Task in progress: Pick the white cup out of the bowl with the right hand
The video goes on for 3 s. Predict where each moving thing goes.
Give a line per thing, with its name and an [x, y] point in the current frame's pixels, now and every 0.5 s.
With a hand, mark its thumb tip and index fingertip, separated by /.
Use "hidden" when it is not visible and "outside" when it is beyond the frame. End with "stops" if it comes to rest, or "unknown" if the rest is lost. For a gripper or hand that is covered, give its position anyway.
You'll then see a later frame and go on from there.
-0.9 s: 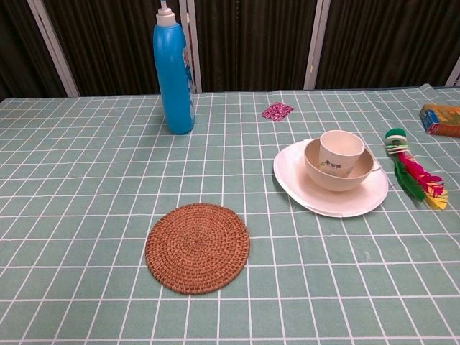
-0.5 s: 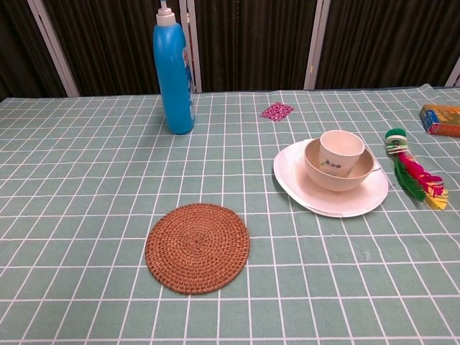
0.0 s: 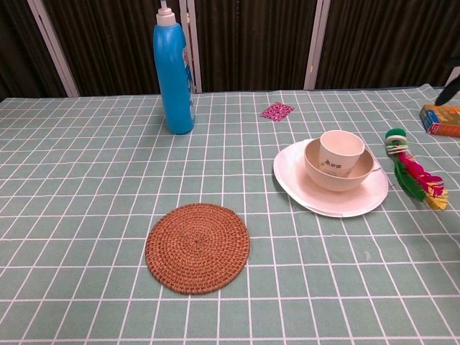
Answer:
white paper cup: [339, 157] [339, 157] [339, 157] [339, 157] [339, 148] [418, 122] hidden
robot hand: [436, 103]/[447, 68] [377, 162]/[369, 140] [360, 162]/[355, 145] [348, 166]/[346, 154] [351, 145]/[350, 138] [438, 120]/[438, 109] outside

